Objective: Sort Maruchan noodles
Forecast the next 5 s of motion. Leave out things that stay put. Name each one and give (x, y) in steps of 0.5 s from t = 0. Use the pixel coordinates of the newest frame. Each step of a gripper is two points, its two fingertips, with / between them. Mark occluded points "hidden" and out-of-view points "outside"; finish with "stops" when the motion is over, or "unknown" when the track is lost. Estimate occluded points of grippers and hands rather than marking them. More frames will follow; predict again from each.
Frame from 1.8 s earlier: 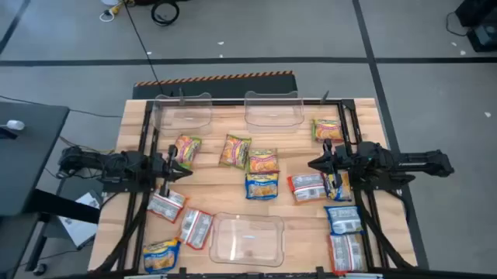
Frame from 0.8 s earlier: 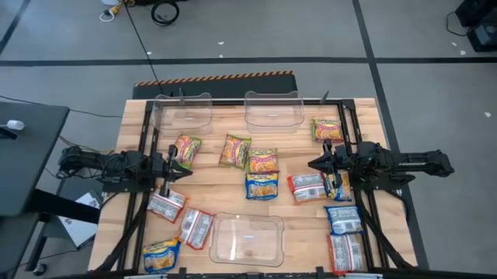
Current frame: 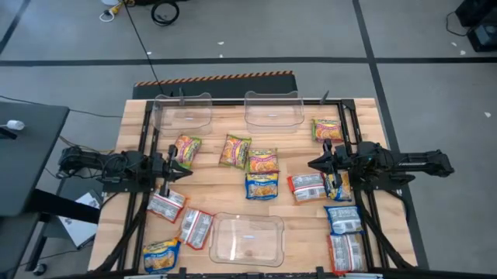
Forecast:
green and pink noodle packet: (263, 160) (263, 160) (263, 160) (263, 160) (263, 160) (264, 162) (268, 167) (269, 168) (268, 169) (268, 169) (268, 160)
robot's left gripper: (193, 173)/(193, 174) (194, 171)/(193, 172) (195, 163)/(195, 164) (195, 163)/(195, 164) (195, 161)/(195, 162) (191, 157)/(190, 158) (183, 142)/(183, 142) (183, 141)/(183, 142) (181, 137)/(181, 138) (182, 139)/(182, 139) (178, 138)/(177, 138)
robot's right gripper: (308, 165)/(308, 163) (308, 165)/(308, 163) (312, 142)/(312, 141) (289, 150)/(290, 149) (269, 158)/(270, 150) (267, 158)/(269, 152) (282, 162)/(285, 156) (276, 161)/(281, 153) (274, 165)/(276, 159) (272, 165)/(272, 164) (272, 153)/(272, 153)

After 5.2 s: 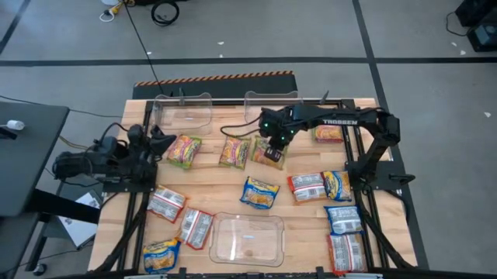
green and pink noodle packet: (269, 153) (277, 122) (287, 113) (295, 106) stops
green and pink noodle packet: (327, 130) (327, 130) (327, 130) (327, 130) (327, 130) (327, 130) (327, 130) (327, 130) (327, 130) (327, 130) (311, 146)
robot's left gripper: (177, 136)/(177, 137) (176, 132)/(176, 132) (176, 132)/(176, 133) (176, 132)/(176, 133) (176, 133)/(176, 134) (176, 136)/(176, 137) (176, 140)/(176, 140) (170, 144)/(169, 145) (178, 148)/(178, 148) (196, 158)/(196, 159) (194, 161)/(194, 162)
robot's right gripper: (273, 148)/(273, 148) (281, 117)/(281, 117) (303, 95)/(303, 95) (298, 105)/(299, 105) (295, 108)/(295, 108) (295, 111)/(297, 110) (294, 106)/(302, 103) (320, 111)/(332, 106) (325, 136)/(335, 132) (321, 138)/(330, 132) (297, 162)/(303, 158)

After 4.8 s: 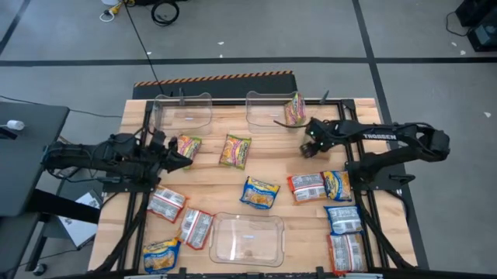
green and pink noodle packet: (318, 136) (301, 163) (301, 164) (299, 167) (286, 119) (279, 103) (279, 113) stops
robot's left gripper: (194, 162)/(194, 163) (197, 154)/(197, 155) (198, 149)/(198, 149) (198, 147)/(198, 147) (190, 125)/(190, 126) (186, 110)/(186, 110) (188, 106)/(189, 107) (179, 117)/(180, 118) (173, 122)/(174, 123) (175, 140)/(175, 141) (175, 138)/(175, 139)
robot's right gripper: (308, 153)/(316, 149) (302, 154)/(307, 146) (299, 157)/(302, 150) (300, 163)/(300, 162) (288, 113)/(289, 113) (291, 102)/(292, 102) (291, 111)/(293, 112) (293, 107)/(299, 108) (257, 132)/(270, 129) (233, 161)/(245, 158) (240, 163)/(252, 161)

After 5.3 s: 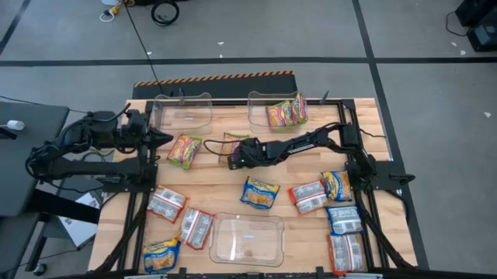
green and pink noodle packet: (235, 149) (239, 144) (262, 106) (260, 114) (260, 116) (262, 118) (262, 118) (259, 118) stops
clear plastic bin: (277, 112) (277, 112) (277, 112) (277, 112) (274, 114) (269, 117) stops
robot's left gripper: (175, 137)/(175, 138) (175, 128)/(176, 129) (187, 127)/(187, 128) (189, 128)/(189, 129) (174, 149)/(175, 149) (163, 157)/(163, 157) (162, 152)/(163, 153) (161, 154)/(162, 155) (172, 160)/(175, 162) (190, 157)/(196, 160) (191, 153)/(197, 155)
robot's right gripper: (237, 161)/(244, 160) (244, 148)/(244, 147) (266, 108)/(266, 107) (258, 112)/(258, 111) (245, 128)/(247, 124) (241, 124)/(246, 121) (250, 121)/(251, 121) (266, 121)/(267, 121) (251, 123)/(259, 118) (283, 125)/(290, 117) (294, 120)/(301, 111)

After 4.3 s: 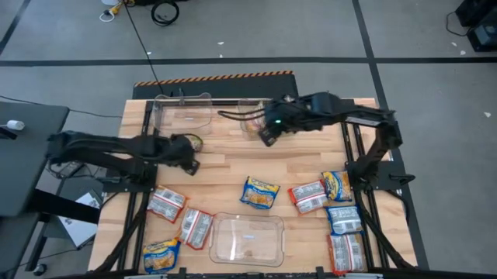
green and pink noodle packet: (257, 118) (257, 118) (257, 118) (257, 118) (259, 118) (262, 118) stops
green and pink noodle packet: (184, 151) (184, 151) (185, 150) (192, 145) (227, 125) (256, 109) (261, 111) (254, 110) (252, 113) (250, 117) (250, 117)
robot's left gripper: (187, 157)/(193, 160) (189, 155)/(195, 158) (188, 154)/(193, 157) (187, 160)/(187, 160) (231, 150)/(232, 150) (251, 104)/(251, 104) (261, 102)/(261, 102) (245, 107)/(246, 107) (240, 117)/(240, 117) (249, 106)/(255, 107) (266, 110)/(273, 112)
robot's right gripper: (268, 125)/(276, 119) (292, 120)/(299, 112) (293, 121)/(299, 111) (295, 120)/(300, 111) (315, 124)/(319, 114) (320, 134)/(325, 125) (318, 143)/(322, 135) (317, 144)/(322, 137) (317, 144)/(322, 136) (317, 143)/(322, 136) (315, 140)/(321, 133)

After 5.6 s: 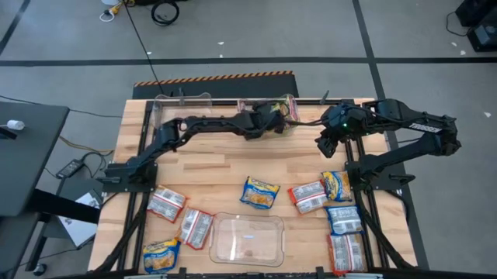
robot's left gripper: (262, 115)/(268, 116) (259, 118)/(261, 119) (256, 115)/(257, 115) (264, 109)/(271, 111) (282, 115)/(288, 117) (281, 121)/(287, 123) (282, 124)/(282, 124) (278, 118)/(278, 118) (272, 121)/(276, 124) (268, 147)/(271, 153) (244, 191)/(245, 199)
robot's right gripper: (315, 142)/(320, 135) (313, 141)/(319, 134) (306, 136)/(312, 128) (301, 129)/(307, 122) (318, 131)/(325, 126) (324, 135)/(330, 129) (326, 134)/(332, 129) (323, 128)/(330, 122) (323, 126)/(329, 121) (314, 153)/(317, 144) (293, 196)/(296, 186)

